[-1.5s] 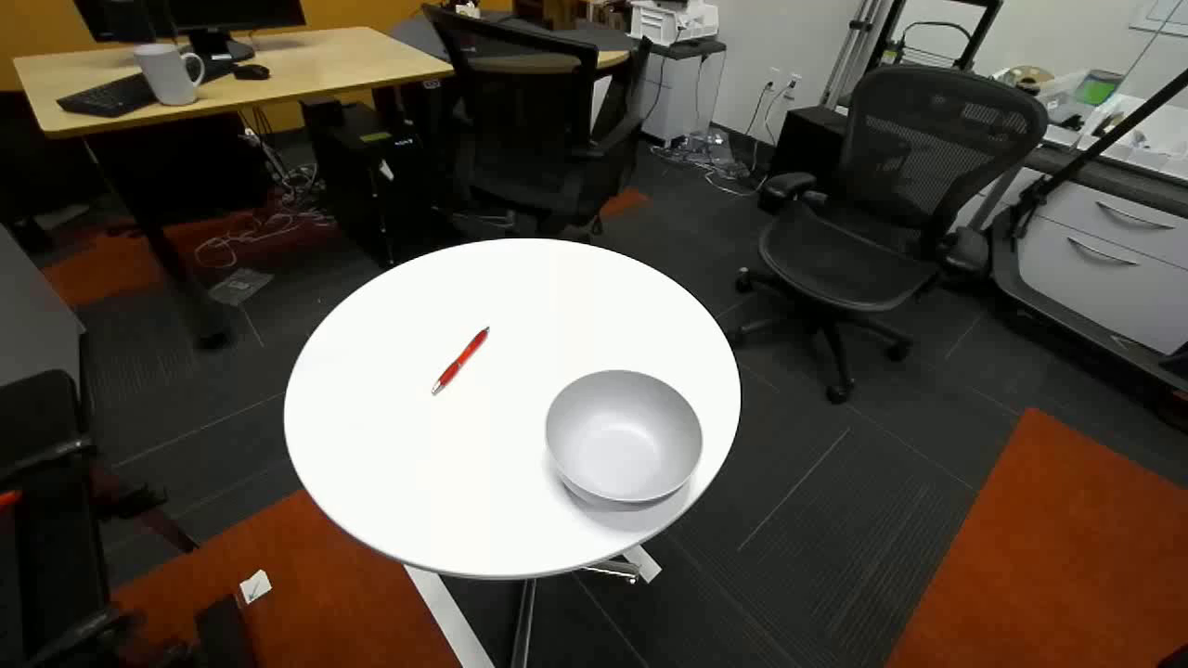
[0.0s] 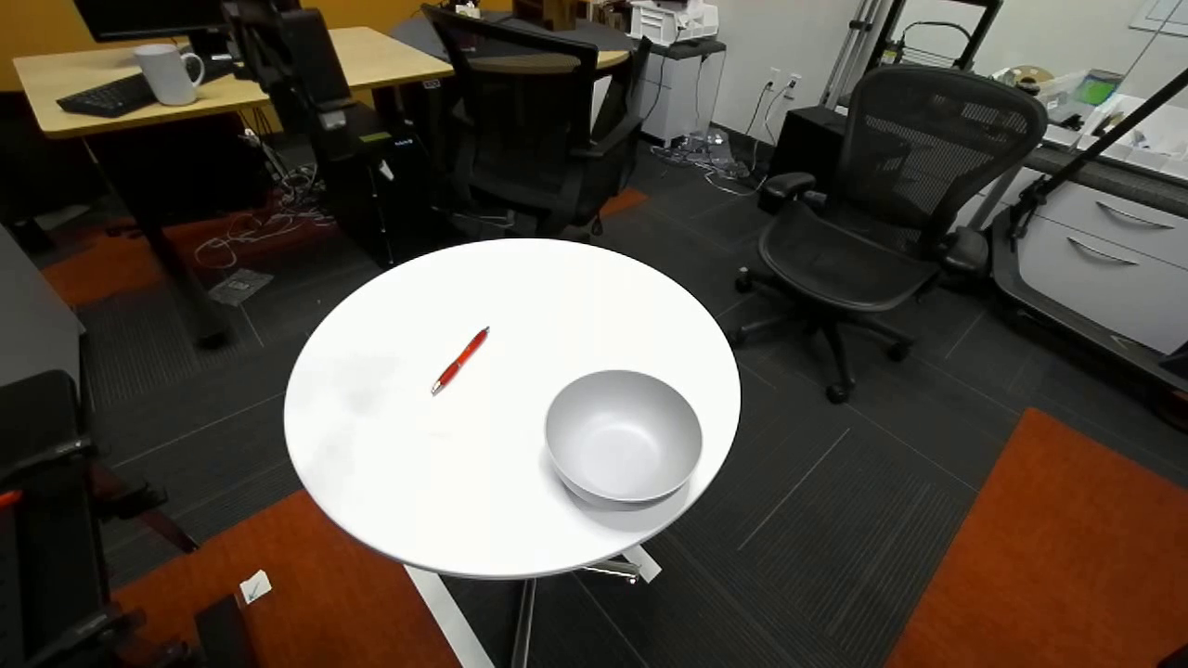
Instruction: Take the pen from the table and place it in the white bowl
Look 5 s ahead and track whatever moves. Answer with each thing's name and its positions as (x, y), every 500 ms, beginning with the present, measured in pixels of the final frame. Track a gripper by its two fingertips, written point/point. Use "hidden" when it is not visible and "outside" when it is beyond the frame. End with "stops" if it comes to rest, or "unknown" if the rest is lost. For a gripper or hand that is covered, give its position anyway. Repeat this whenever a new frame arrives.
red pen: (460, 360) (460, 360) (460, 360) (460, 360) (460, 360) (460, 360) (465, 362) (484, 349) (518, 311) (586, 309) (627, 354)
gripper: (347, 154)/(306, 135) (431, 242)/(373, 222) (455, 296)/(398, 276) (480, 329)/(423, 308) (490, 348)/(434, 327) (483, 364)/(430, 342) (488, 367)/(462, 355) (495, 356)/(486, 351) (526, 295)/(518, 289) (604, 289)/(598, 281) (640, 357)/(638, 347)

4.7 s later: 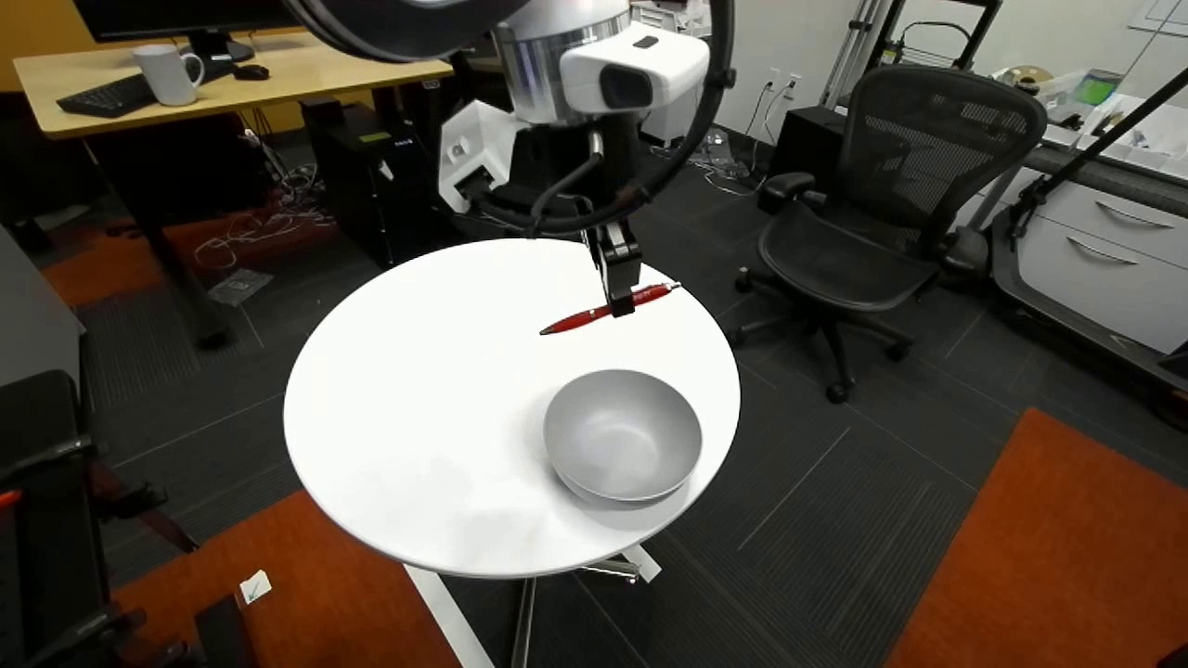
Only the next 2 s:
red pen: (609, 308) (627, 367) (625, 415) (624, 454) (624, 442)
gripper: (626, 312)/(622, 302) (638, 374)/(636, 365) (642, 399)/(640, 387) (648, 404)/(642, 364) (647, 406)/(640, 358)

